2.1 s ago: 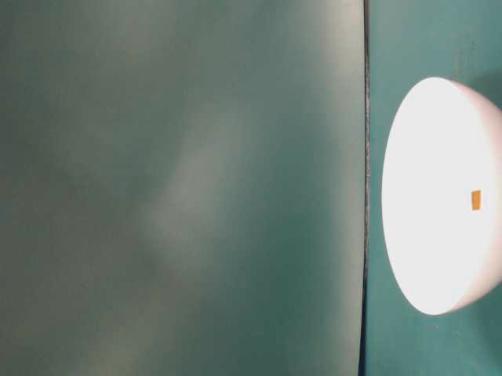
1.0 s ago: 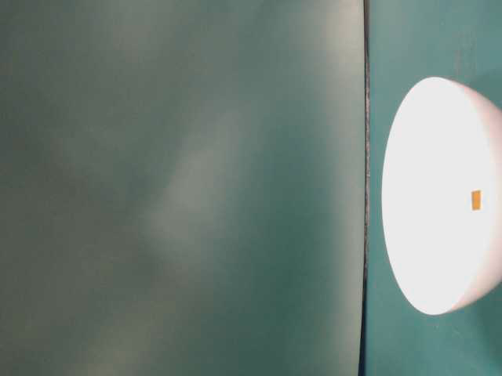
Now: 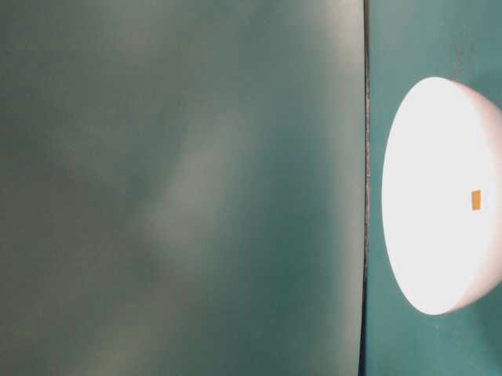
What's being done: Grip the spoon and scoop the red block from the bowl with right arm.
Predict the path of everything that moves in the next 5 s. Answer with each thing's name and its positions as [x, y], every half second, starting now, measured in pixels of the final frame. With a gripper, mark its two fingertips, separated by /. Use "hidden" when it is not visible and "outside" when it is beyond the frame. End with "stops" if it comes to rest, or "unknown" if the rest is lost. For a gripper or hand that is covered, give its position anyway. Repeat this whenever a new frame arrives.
red plastic spoon: hidden hidden hidden [323, 70] [354, 91] [395, 117] [427, 144] [442, 173] [430, 200] [354, 219] [247, 200]
small red block: [481, 201] [481, 201] [481, 201] [481, 201] [481, 201] [481, 201] [484, 225] [480, 266] [463, 280] [398, 289] [407, 185]
robot's right gripper: outside outside outside outside [233, 27]/[258, 28] [327, 81]/[336, 72] [380, 96]/[380, 84] [406, 137]/[403, 125] [410, 155]/[407, 143] [338, 168]/[346, 154] [209, 148]/[235, 134]

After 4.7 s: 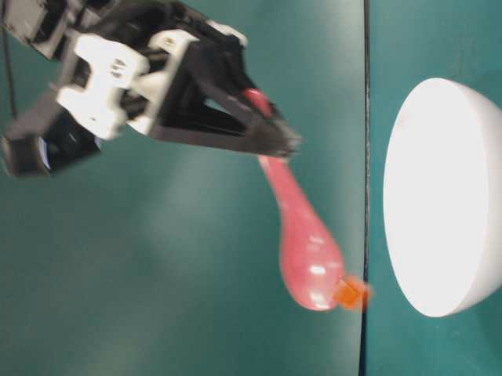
red plastic spoon: [297, 219] [251, 166] [383, 50] hidden hidden hidden hidden hidden hidden hidden hidden
small red block: [352, 293] [441, 145] [475, 209] [489, 215] [489, 208] stops
robot's right gripper: [271, 160]/[286, 148] [184, 126]/[214, 113] outside outside outside outside outside outside outside outside outside

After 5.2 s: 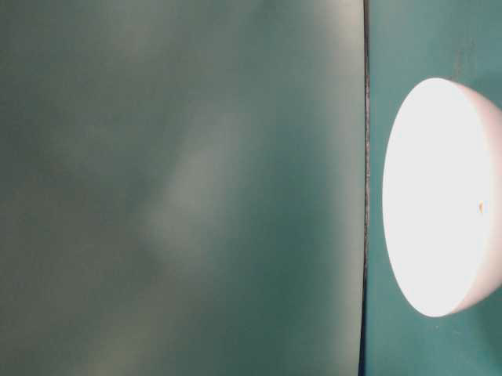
red plastic spoon: hidden hidden [380, 92] [393, 103] [416, 121] [438, 138] [437, 141] [441, 176] [410, 201] [306, 184] [241, 174]
small red block: [489, 208] [489, 208] [489, 208] [486, 210] [481, 213] [475, 216] [470, 222] [458, 250] [425, 250] [311, 237] [239, 229]
robot's right gripper: outside outside [289, 7]/[297, 12] [386, 63]/[379, 70] [404, 116]/[393, 115] [386, 96]/[380, 92] [383, 93]/[376, 89] [399, 129]/[389, 121] [391, 161]/[384, 149] [327, 124]/[336, 112] [165, 93]/[196, 91]

